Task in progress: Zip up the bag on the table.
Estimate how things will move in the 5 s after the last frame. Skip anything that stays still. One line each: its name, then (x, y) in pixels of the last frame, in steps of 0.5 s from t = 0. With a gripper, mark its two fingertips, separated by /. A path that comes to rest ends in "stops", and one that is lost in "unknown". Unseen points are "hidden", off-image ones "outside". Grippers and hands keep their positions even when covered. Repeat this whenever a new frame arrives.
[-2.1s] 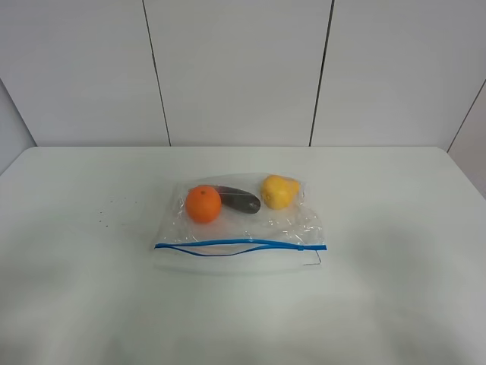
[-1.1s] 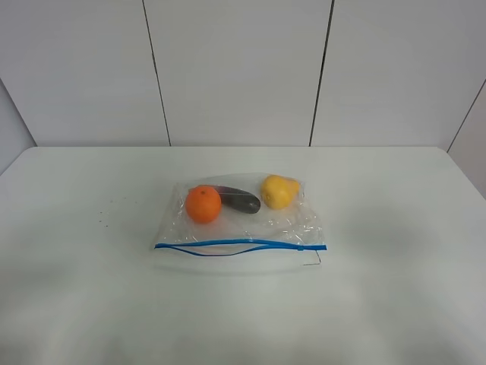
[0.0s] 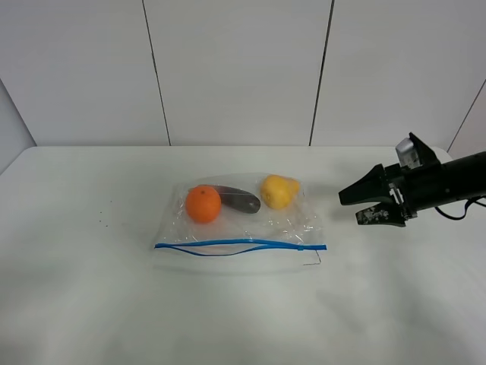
clear zip bag with blue seal: (240, 216) (240, 216) (240, 216) (240, 216) (240, 216) (240, 215) (239, 213) (238, 211) (238, 202) stops
orange: (203, 204) (203, 204) (203, 204) (203, 204) (203, 204) (203, 204) (202, 202) (202, 201) (208, 196) (211, 195) (213, 194)
yellow pear: (279, 192) (279, 192) (279, 192) (279, 192) (279, 192) (279, 192) (279, 191) (280, 193) (286, 197) (289, 200) (291, 202)
right gripper: (339, 198)/(357, 219) (330, 211)/(345, 231) (310, 220)/(329, 236) (297, 222)/(316, 240) (289, 226)/(307, 246) (294, 232)/(301, 241) (296, 236)/(299, 239) (295, 231)/(297, 234) (297, 213)/(298, 217) (299, 210)/(301, 214) (301, 208)/(303, 211)

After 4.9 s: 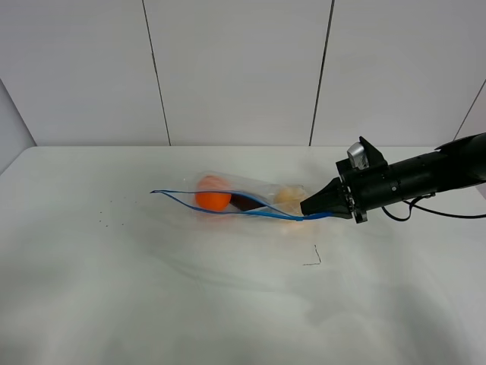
yellow pear: (291, 202) (292, 202) (295, 209) stops
left gripper: outside outside outside outside (180, 126)/(201, 200) (260, 176)/(259, 215) (288, 198)/(285, 230) (291, 207)/(289, 229) (292, 216)/(292, 225) (297, 216)/(297, 220) (299, 216)/(299, 220)

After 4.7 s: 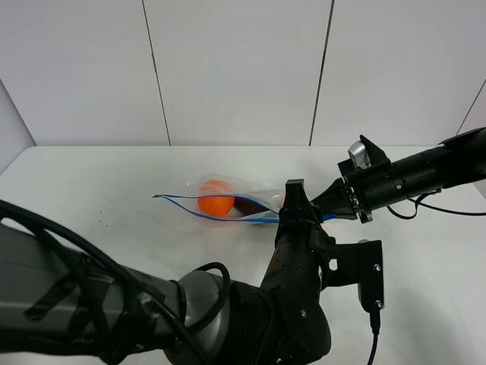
left gripper: (300, 214)/(300, 218) (299, 217)/(299, 221) (294, 216)/(294, 220) (297, 218)/(297, 222) (299, 219)/(299, 223) (299, 219)/(299, 223) (288, 218)/(288, 222) (271, 216)/(271, 220) (253, 214)/(253, 218) (207, 209)/(207, 212) (172, 203)/(172, 207)

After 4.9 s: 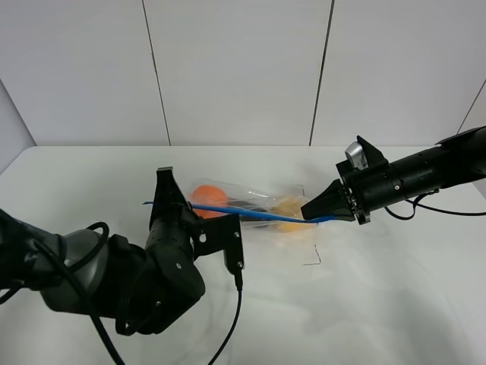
left gripper: (176, 203)/(176, 207) (161, 204)/(161, 208) (149, 203)/(149, 207) (144, 202)/(144, 207) (141, 196)/(143, 212) (137, 185)/(144, 220) (127, 178)/(140, 211) (126, 155)/(141, 188) (50, 65)/(77, 100) outside outside

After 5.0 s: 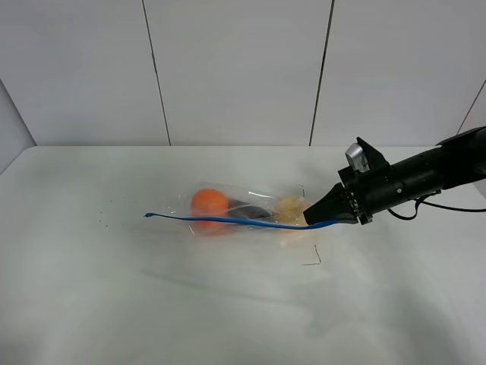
clear zip bag with blue seal: (242, 210) (242, 210) (242, 210) (242, 210) (242, 210) (242, 210) (242, 210) (243, 212) (243, 215) (244, 224) (245, 241)
orange: (209, 208) (209, 208) (209, 208) (209, 208) (209, 208) (209, 208) (209, 208) (209, 209) (209, 212) (208, 215) (207, 222)
right gripper: (305, 217)/(307, 221) (304, 216)/(306, 220) (304, 216)/(306, 219) (304, 215)/(306, 219) (303, 215)/(305, 218) (303, 214)/(305, 218) (303, 214)/(305, 218) (299, 208)/(308, 221) (294, 201)/(312, 224) (306, 199)/(331, 217) (334, 191)/(372, 197)

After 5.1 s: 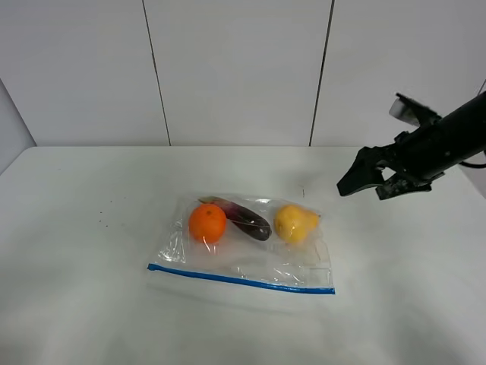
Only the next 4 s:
right gripper: (339, 189)/(378, 194) (373, 166)/(406, 167) (407, 142)/(433, 140) (434, 138)/(463, 145) (463, 182)/(482, 196) outside outside outside outside

